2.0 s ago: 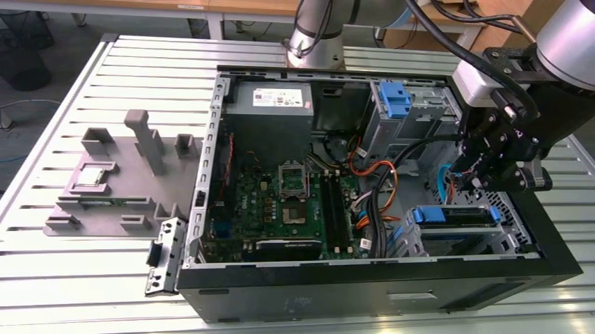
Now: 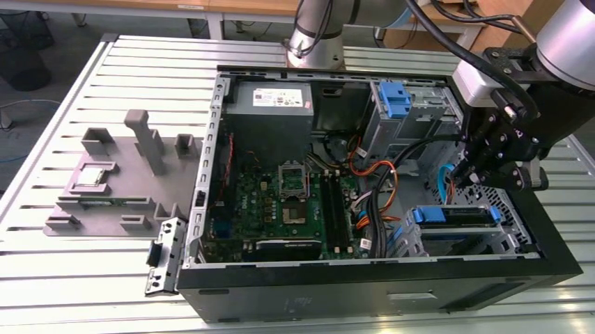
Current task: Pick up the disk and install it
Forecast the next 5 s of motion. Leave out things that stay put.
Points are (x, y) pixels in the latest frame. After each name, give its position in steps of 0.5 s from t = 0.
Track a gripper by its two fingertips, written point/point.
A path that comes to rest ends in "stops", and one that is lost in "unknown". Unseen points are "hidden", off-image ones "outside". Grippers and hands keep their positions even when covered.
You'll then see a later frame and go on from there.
black robot gripper: (451, 176)/(455, 183) (453, 180)/(457, 187) (455, 185)/(459, 191) (457, 189)/(461, 195) (459, 193)/(463, 199) (458, 195)/(462, 202) (457, 197)/(461, 204) stops

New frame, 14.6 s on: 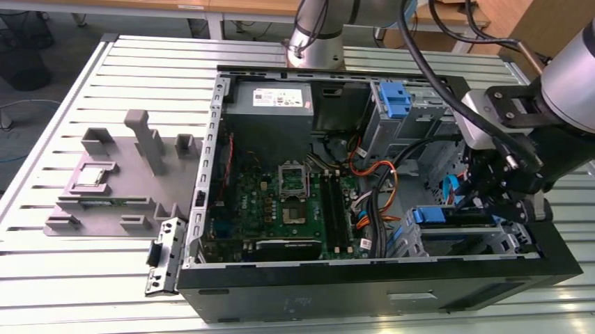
black robot gripper: (456, 191)/(466, 212) (455, 192)/(464, 213) (454, 192)/(463, 214) (453, 193)/(461, 214) (453, 193)/(462, 214) (454, 193)/(462, 214) (458, 191)/(466, 212) (462, 189)/(470, 210) (466, 187)/(475, 207) (470, 185)/(479, 205) (470, 183)/(480, 204)

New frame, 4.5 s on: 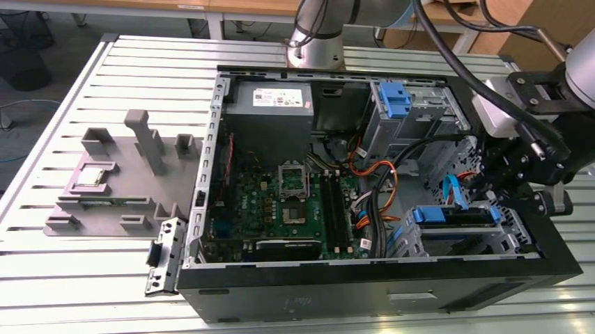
black robot gripper: (470, 185)/(479, 205) (470, 183)/(480, 204) (470, 183)/(481, 204) (470, 182)/(481, 204) (470, 181)/(481, 203) (470, 180)/(481, 201) (470, 178)/(481, 199) (470, 177)/(481, 197) (470, 175)/(481, 195) (469, 172)/(479, 192) (467, 167)/(477, 186)

